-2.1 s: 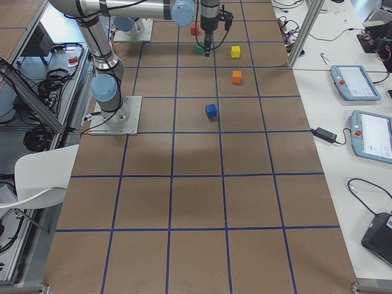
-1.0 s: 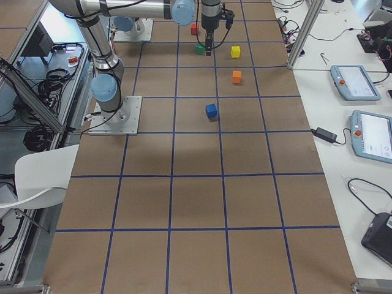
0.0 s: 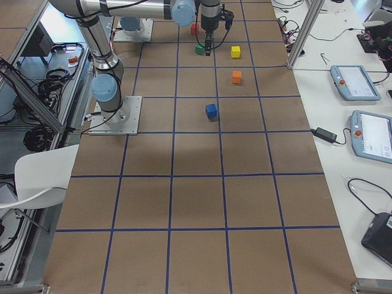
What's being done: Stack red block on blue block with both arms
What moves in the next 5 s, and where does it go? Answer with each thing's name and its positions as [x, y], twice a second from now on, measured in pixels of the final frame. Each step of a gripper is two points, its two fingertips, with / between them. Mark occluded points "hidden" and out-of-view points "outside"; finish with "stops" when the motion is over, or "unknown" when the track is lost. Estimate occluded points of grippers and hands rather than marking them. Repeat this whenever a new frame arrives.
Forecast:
red block: [195, 29] [195, 29] [198, 27] [201, 25] [212, 30] [214, 45] [215, 58] [215, 62] stops
robot's left gripper: [197, 8]/[195, 15] [197, 19]/[194, 26] [197, 24]/[194, 31] [202, 23]/[201, 27] [215, 24]/[215, 28] [218, 44]/[218, 48] [216, 55]/[217, 60] [221, 46]/[221, 55] [220, 16]/[219, 24] outside outside
robot's right gripper: [209, 43]/[208, 55] [209, 43]/[208, 55] [209, 44]/[208, 56] [209, 44]/[208, 56] [209, 44]/[207, 56] [209, 44]/[207, 56] [209, 44]/[207, 56] [209, 44]/[208, 56] [211, 48]/[209, 60] [219, 46]/[217, 58] [217, 45]/[216, 56]

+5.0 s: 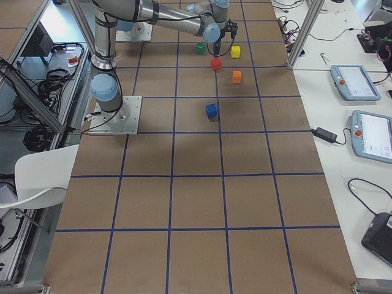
red block: [216, 64] [216, 64] [216, 64] [216, 64] [216, 62] [216, 59] [215, 68] [212, 83] [210, 98] [210, 101] [211, 103]
robot's right gripper: [217, 45]/[216, 56] [214, 50]/[216, 61] [214, 55]/[216, 65] [214, 57]/[217, 67] [214, 59]/[216, 66] [215, 54]/[216, 60] [217, 62]/[218, 68] [212, 76]/[214, 83] [209, 95]/[212, 102] [207, 99]/[210, 107] [208, 100]/[211, 107]

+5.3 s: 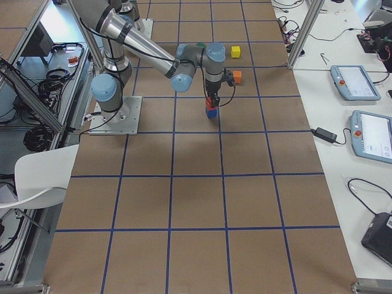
robot's right gripper: [210, 100]/[213, 107] [210, 101]/[213, 108] [210, 101]/[213, 109] [210, 101]/[213, 108] [212, 102]/[215, 109] [212, 102]/[215, 109] [212, 103]/[215, 110] [211, 102]/[214, 110] [210, 98]/[215, 110] [211, 85]/[215, 99] [208, 64]/[210, 78]

